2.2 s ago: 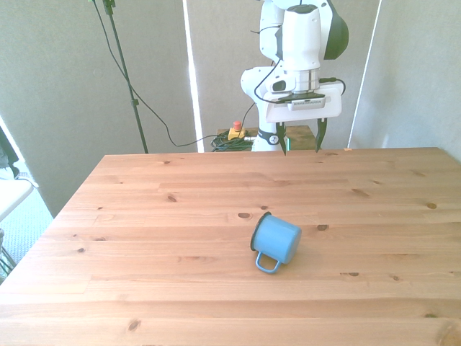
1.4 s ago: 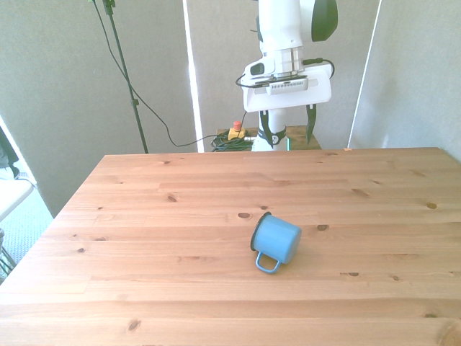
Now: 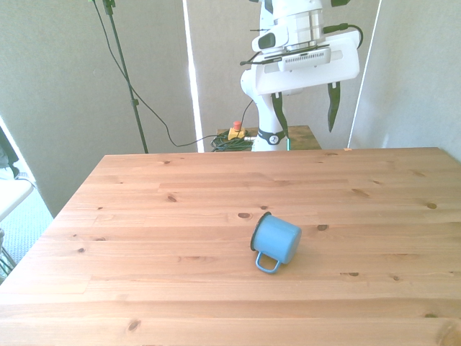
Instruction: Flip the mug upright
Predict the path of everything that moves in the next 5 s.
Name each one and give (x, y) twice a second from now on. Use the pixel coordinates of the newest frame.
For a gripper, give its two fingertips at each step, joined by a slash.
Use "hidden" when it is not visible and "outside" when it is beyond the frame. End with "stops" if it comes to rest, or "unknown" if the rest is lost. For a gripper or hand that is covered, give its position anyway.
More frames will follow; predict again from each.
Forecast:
gripper: (291, 133)/(331, 127) (295, 136)/(337, 130) (247, 151)/(286, 147) (238, 147)/(279, 143) (222, 177)/(262, 175) (219, 200)/(256, 202) (220, 198)/(256, 198) (223, 200)/(258, 196) (231, 200)/(262, 186) (248, 181)/(272, 158) (263, 177)/(281, 150)

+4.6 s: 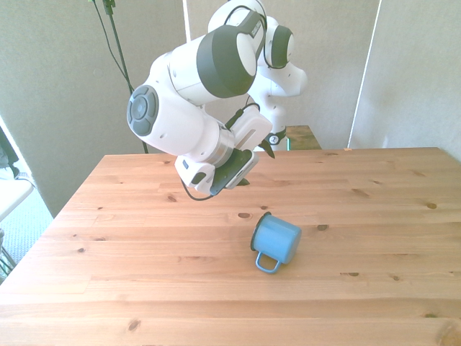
gripper: (250, 176)/(272, 151) (270, 176)/(288, 148) (277, 190)/(296, 158) (283, 188)/(300, 155) (296, 214)/(315, 174) (297, 228)/(315, 185) (278, 225)/(294, 183) (264, 209)/(277, 171) (242, 206)/(254, 173) (240, 210)/(251, 179) (254, 232)/(266, 203)

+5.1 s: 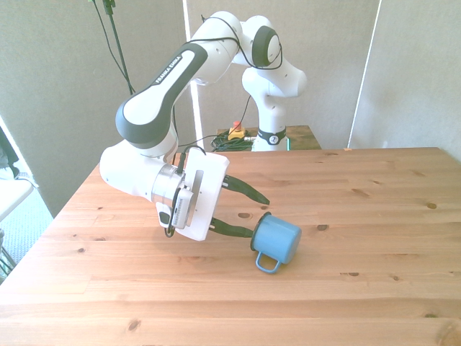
gripper: (254, 232)/(267, 203) (260, 236)/(272, 208) (279, 235)/(292, 206) (285, 224)/(299, 194) (284, 226)/(298, 197) (279, 231)/(293, 201) (279, 235)/(292, 204) (279, 239)/(292, 209) (280, 232)/(292, 202) (276, 230)/(288, 201) (275, 231)/(287, 202)

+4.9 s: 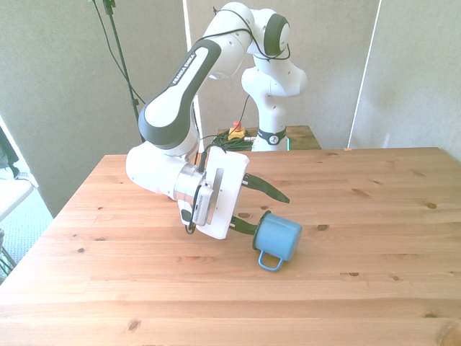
blue enamel mug: (277, 239) (277, 239) (277, 239) (274, 241) (272, 243) (269, 242) (268, 238) (262, 227) (246, 214) (229, 213) (203, 220)
gripper: (274, 231)/(287, 201) (275, 232)/(287, 203) (274, 228)/(283, 206) (274, 229)/(277, 221) (273, 223)/(273, 223) (273, 223)/(273, 223) (273, 218)/(273, 218) (272, 202)/(272, 202) (256, 188)/(256, 188) (244, 191)/(244, 191) (218, 209)/(218, 209)

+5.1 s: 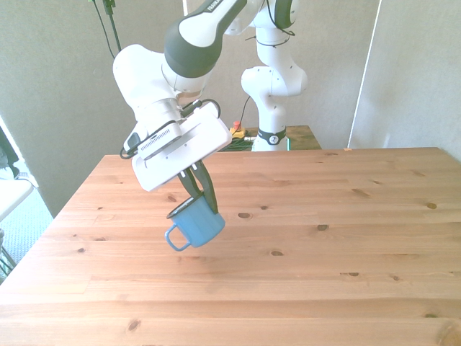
blue enamel mug: (197, 221) (186, 215) (168, 214) (178, 220) (209, 221) (208, 228) stops
gripper: (212, 210)/(212, 210) (204, 208)/(204, 208) (184, 208)/(184, 208) (194, 221)/(194, 221) (229, 222)/(229, 222) (228, 230)/(228, 230) (230, 232)/(230, 232) (222, 227)/(239, 230) (215, 217)/(246, 223) (217, 192)/(257, 197) (259, 157)/(294, 150)

